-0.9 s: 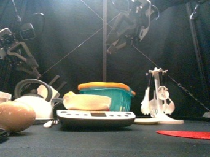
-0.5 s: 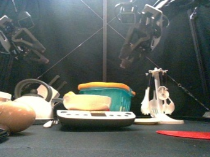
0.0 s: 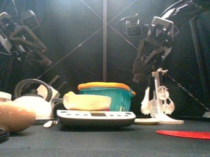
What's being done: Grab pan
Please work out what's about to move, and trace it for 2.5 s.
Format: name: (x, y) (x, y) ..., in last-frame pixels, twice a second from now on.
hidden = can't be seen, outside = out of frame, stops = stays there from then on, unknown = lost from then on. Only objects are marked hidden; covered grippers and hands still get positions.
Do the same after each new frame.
cream frying pan with gray handle: (85, 102) (85, 102) (85, 102) (85, 102) (85, 102) (92, 102)
yellow toy food: (72, 96) (72, 96) (72, 96) (72, 96) (72, 96) (78, 95)
white kettle with black handle: (33, 102) (33, 102) (33, 102) (33, 102) (33, 102) (24, 101)
robot's left gripper: (42, 52) (43, 52) (42, 53) (42, 53) (40, 55) (40, 55)
robot's right gripper: (139, 67) (142, 73) (138, 72) (115, 81) (113, 96) (113, 97)

